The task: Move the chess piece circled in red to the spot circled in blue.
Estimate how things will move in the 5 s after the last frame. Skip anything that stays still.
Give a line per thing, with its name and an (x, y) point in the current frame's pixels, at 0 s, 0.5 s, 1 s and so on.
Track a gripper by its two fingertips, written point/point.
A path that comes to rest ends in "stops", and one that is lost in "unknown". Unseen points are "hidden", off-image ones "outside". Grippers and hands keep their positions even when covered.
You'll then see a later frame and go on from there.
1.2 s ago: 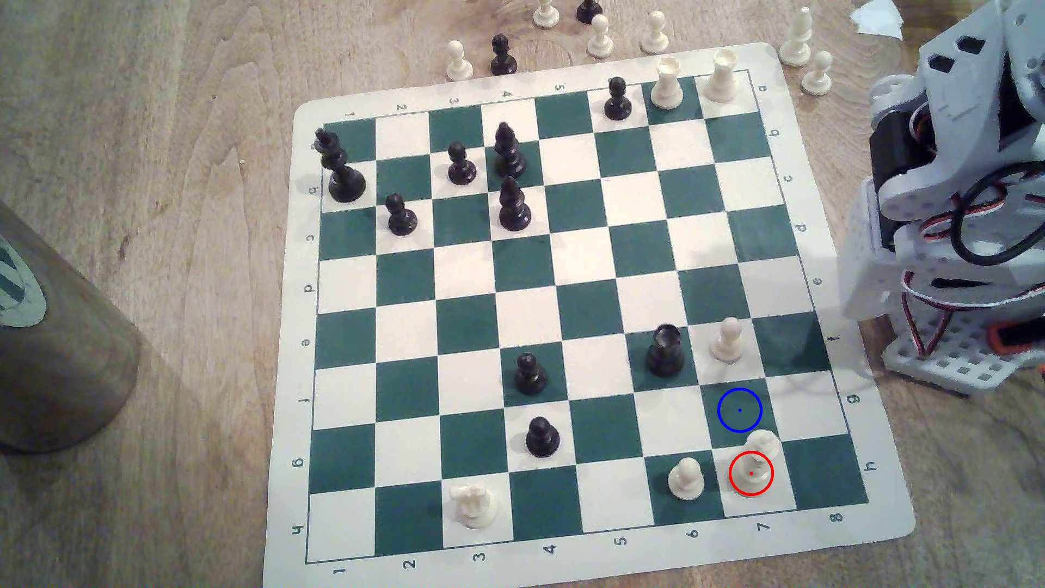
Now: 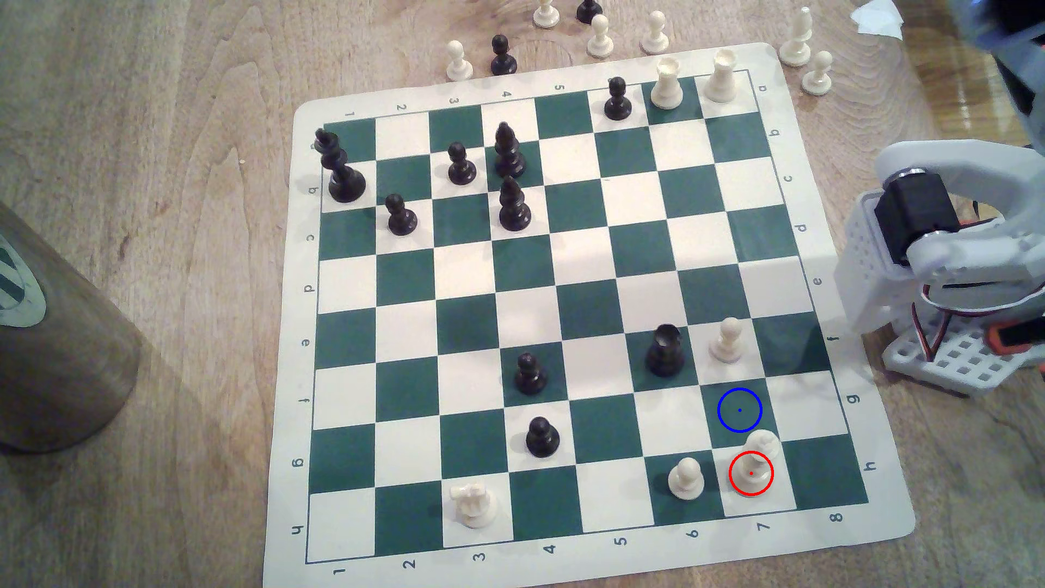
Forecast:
white chess king: (756, 461) (756, 461) (756, 461) (756, 461) (756, 461) (756, 461) (756, 461) (756, 461) (756, 459) (755, 457) (742, 436)
gripper: outside (751, 122)/(753, 125) (789, 355)/(823, 384) (796, 393)/(842, 432) (785, 421)/(829, 459) (762, 443)/(805, 482) (731, 448)/(766, 482) (746, 444)/(776, 473) (749, 444)/(774, 468) (743, 449)/(755, 460) (744, 440)/(755, 450)

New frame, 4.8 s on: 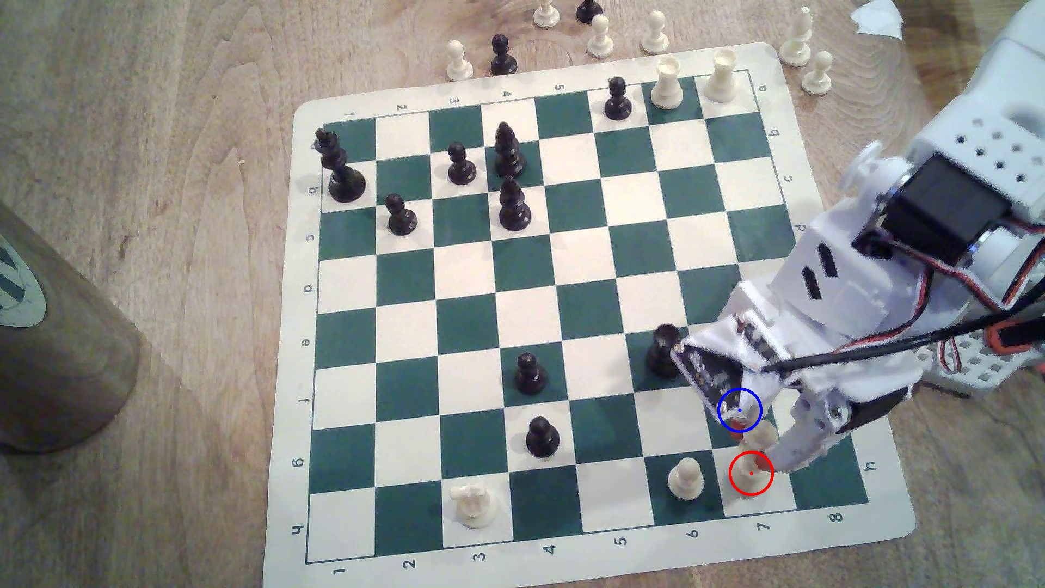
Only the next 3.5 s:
white chess king: (753, 454) (731, 409) (730, 374) (735, 383) (742, 391) stops
gripper: (745, 451)/(754, 460) (720, 388)/(729, 399) (720, 358)/(728, 369) (715, 375)/(722, 385) (722, 385)/(730, 395) (725, 387)/(739, 406) (747, 376)/(776, 412) (793, 332)/(828, 370)

